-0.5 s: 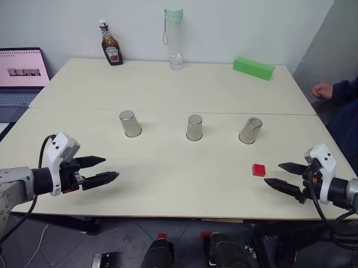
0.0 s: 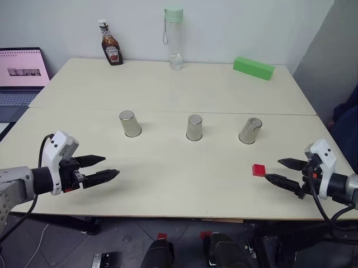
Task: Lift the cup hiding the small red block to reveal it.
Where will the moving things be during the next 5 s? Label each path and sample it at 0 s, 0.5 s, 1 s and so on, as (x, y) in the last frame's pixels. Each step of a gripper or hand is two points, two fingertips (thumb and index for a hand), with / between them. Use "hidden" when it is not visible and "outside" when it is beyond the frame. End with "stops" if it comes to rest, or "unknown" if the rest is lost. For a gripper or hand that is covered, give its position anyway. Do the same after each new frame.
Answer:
steel cup: (251, 131) (255, 136) (260, 141) (265, 156) (259, 152) (255, 137) (229, 119) (198, 126) stops
steel cup: (195, 128) (195, 128) (195, 128) (195, 128) (195, 128) (195, 128) (232, 137) (256, 127) stops
left gripper: (106, 158)/(120, 171) (106, 155)/(120, 169) (107, 153)/(121, 166) (107, 151)/(121, 164) (106, 150)/(120, 163) (105, 148)/(119, 162) (105, 147)/(119, 161) (106, 147)/(120, 161) (114, 144)/(129, 158) (130, 135)/(146, 151) (131, 138)/(147, 155)
right gripper: (277, 161)/(263, 175) (277, 161)/(263, 175) (277, 161)/(263, 175) (277, 160)/(263, 175) (276, 159)/(262, 173) (276, 158)/(261, 171) (274, 159)/(260, 172) (271, 156)/(257, 170) (251, 144)/(237, 157) (211, 124)/(196, 136) (202, 122)/(188, 130)
hand on the left: outside outside outside (279, 152)/(254, 159) outside outside (237, 121)/(219, 124) (208, 132)/(187, 124) (210, 131)/(185, 116) outside outside
hand on the right: outside outside outside outside outside (190, 118)/(182, 121) (232, 126)/(223, 131) (259, 124)/(248, 130) (261, 127)/(246, 136) outside outside

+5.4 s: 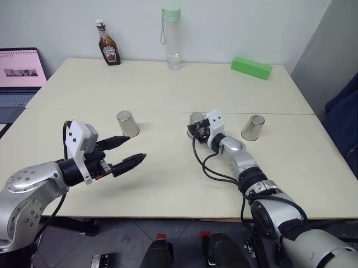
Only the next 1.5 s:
steel cup: (197, 126) (214, 103) (216, 114) (219, 126)
right gripper: (200, 122)/(187, 127) (218, 100)/(204, 103) (222, 113)/(206, 118) (226, 126)/(208, 132)

